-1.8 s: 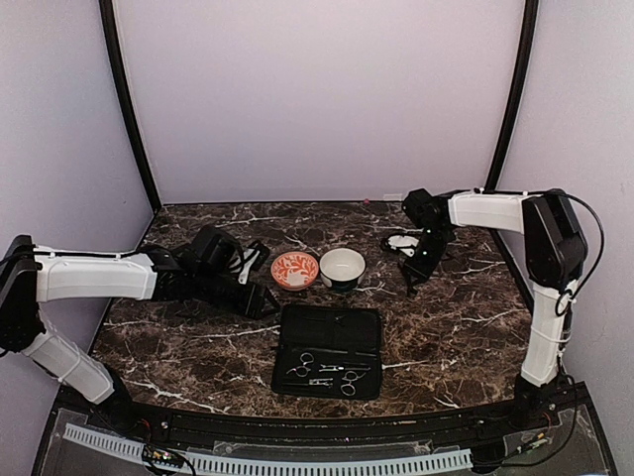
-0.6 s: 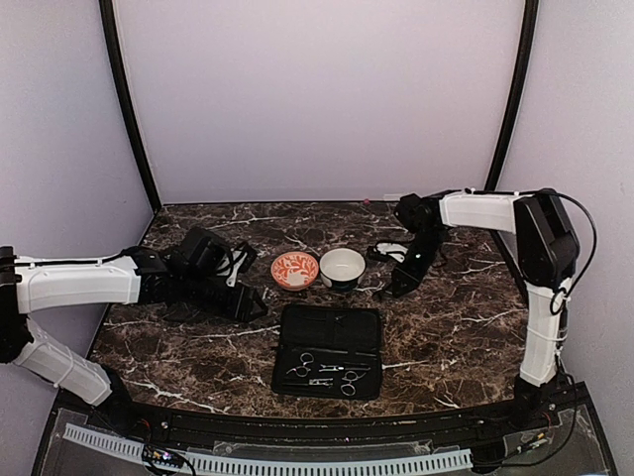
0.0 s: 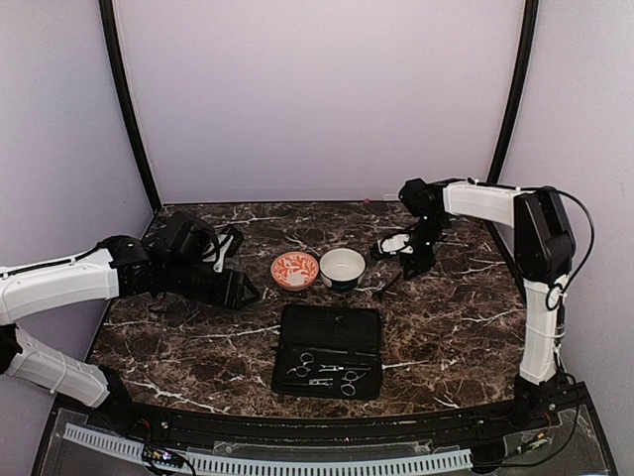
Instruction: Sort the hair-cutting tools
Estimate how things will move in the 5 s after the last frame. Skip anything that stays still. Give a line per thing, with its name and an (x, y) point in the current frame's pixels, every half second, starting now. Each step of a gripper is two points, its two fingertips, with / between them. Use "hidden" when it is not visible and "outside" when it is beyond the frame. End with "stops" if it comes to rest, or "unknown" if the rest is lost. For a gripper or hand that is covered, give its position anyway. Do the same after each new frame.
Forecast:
black hair clip: (388, 285) (388, 285) (391, 284) (393, 285) (396, 293) (399, 302) (400, 297) hidden hidden hidden hidden
robot's left gripper: (239, 294)/(259, 297) (230, 298)/(250, 299) (232, 298)/(252, 300) (232, 299)/(252, 302) (232, 301)/(252, 304) (239, 305)/(258, 309) (263, 290)/(280, 299) (239, 276)/(259, 286) (214, 274)/(236, 281) (220, 291)/(242, 298) (219, 291)/(241, 297)
robot's right gripper: (406, 279)/(403, 265) (405, 284)/(401, 272) (407, 287)/(404, 278) (405, 280)/(403, 269) (399, 290)/(395, 279) (412, 307)/(411, 302) (412, 302)/(412, 301) (345, 300)/(345, 299) (300, 344)/(300, 343) (293, 330)/(293, 329) (298, 333)/(298, 332)

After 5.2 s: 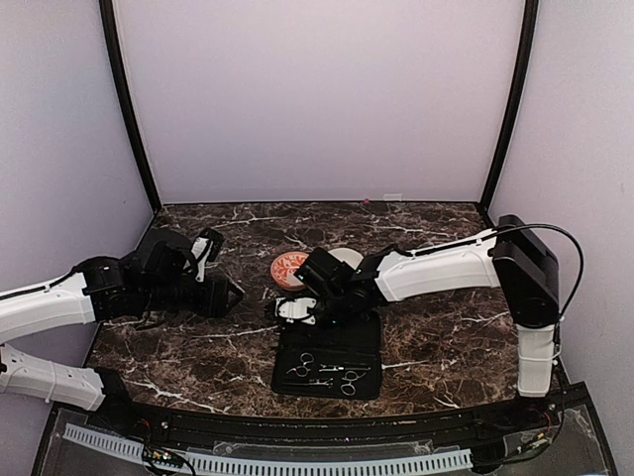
robot's left gripper: (220, 290)/(242, 296) (219, 288)/(241, 294) (226, 296)/(246, 302) (245, 318)/(260, 323) (265, 332)/(266, 332) (277, 335)/(277, 335) (287, 333)/(288, 333) (302, 333)/(302, 333) (306, 333)/(307, 333) (309, 334)/(309, 335) (294, 329)/(305, 334)
robot's right gripper: (304, 333)/(305, 332) (312, 334)/(312, 333) (326, 335)/(326, 323) (382, 303)/(386, 288) (394, 335)/(396, 324) (392, 347)/(394, 339) (388, 350)/(389, 342) (388, 350)/(389, 342) (388, 351)/(389, 342) (388, 351)/(389, 342) (393, 346)/(395, 336)

